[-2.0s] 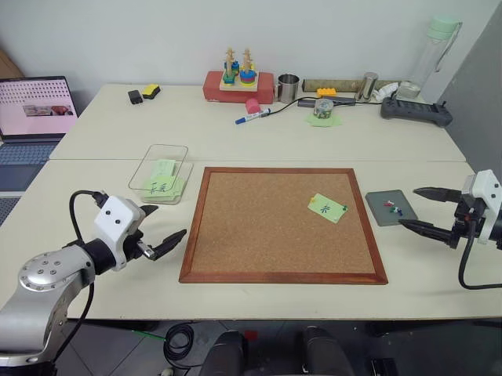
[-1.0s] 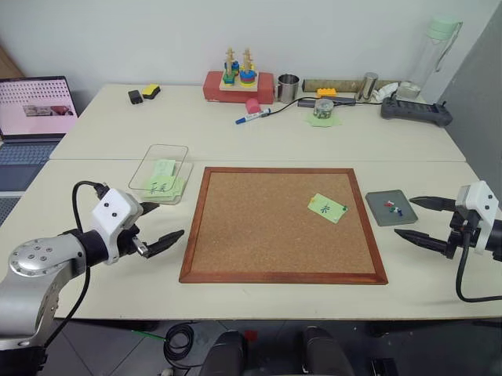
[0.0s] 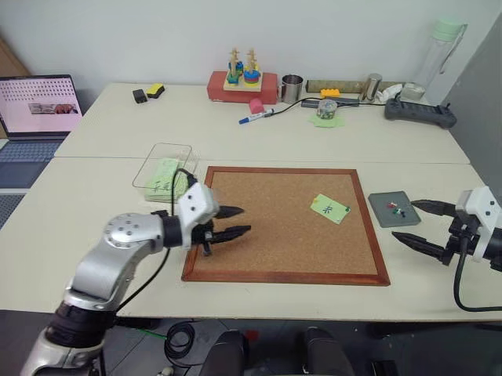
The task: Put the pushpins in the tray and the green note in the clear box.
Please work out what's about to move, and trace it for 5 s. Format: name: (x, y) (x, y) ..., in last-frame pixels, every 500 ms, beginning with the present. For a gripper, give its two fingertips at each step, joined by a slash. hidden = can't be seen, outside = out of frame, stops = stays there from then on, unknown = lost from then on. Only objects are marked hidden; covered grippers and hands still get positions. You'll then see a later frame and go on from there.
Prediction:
yellow pushpin: (316, 200) (316, 200) (316, 200) (316, 200) (316, 196) (317, 187) (366, 186) (387, 203) (384, 207) hidden hidden
left gripper: (244, 211)/(251, 227) (260, 215)/(265, 225) (265, 219)/(269, 225) (271, 223)/(272, 226) stops
right gripper: (410, 203)/(391, 233) (378, 195)/(361, 219) (348, 193)/(337, 212) (318, 191)/(312, 204) (316, 193)/(314, 198) (316, 185)/(314, 188) (365, 184)/(363, 187) (387, 201)/(386, 204) (395, 206)/(384, 216) (370, 203)/(357, 218) (355, 198)/(347, 210)

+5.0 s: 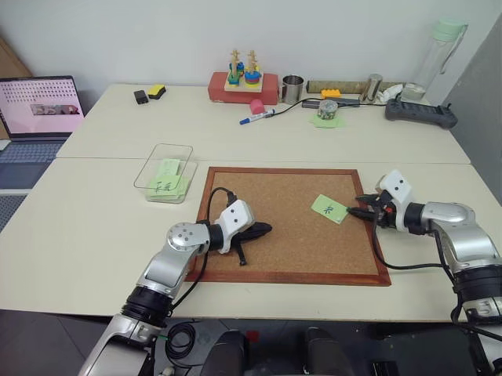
green pushpin: (348, 209) (347, 208) (350, 192) (388, 207) (395, 210) hidden hidden hidden hidden hidden hidden
right gripper: (355, 198)/(347, 210) (346, 205)/(344, 208) (350, 190)/(347, 193) (388, 204)/(387, 206) (395, 207)/(385, 214) (375, 205)/(366, 219) (355, 198)/(345, 211) (340, 211)/(333, 225) (338, 211)/(330, 224) (335, 213)/(331, 218) (333, 205)/(332, 207)

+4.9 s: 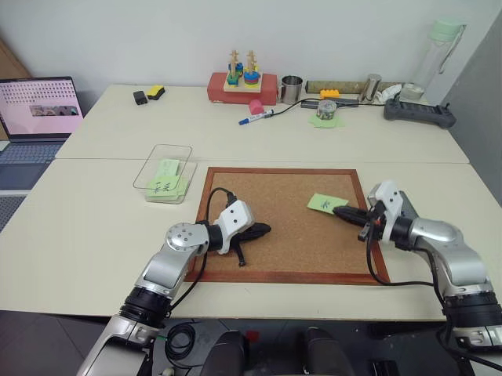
green paper note: (327, 204) (323, 185) (311, 190) (302, 192) (298, 195) (297, 196) (294, 194) (285, 195) (222, 165) (159, 135) (155, 160)
left gripper: (270, 226)/(271, 229) (268, 222)/(272, 226) (274, 200)/(287, 203) (300, 195)/(307, 197) (301, 194)/(303, 197) (299, 196)/(301, 198) (297, 194)/(299, 196) (288, 195)/(290, 198) (225, 166)/(227, 168) (162, 136)/(165, 138) (144, 143)/(158, 145)
right gripper: (333, 208)/(333, 211) (330, 192)/(329, 194) (318, 197)/(318, 200) (311, 198)/(311, 203) (308, 201)/(307, 205) (321, 199)/(320, 203) (383, 197)/(379, 201) (388, 202)/(380, 210) (356, 181)/(347, 197) (323, 159)/(315, 184) (316, 168)/(309, 192)

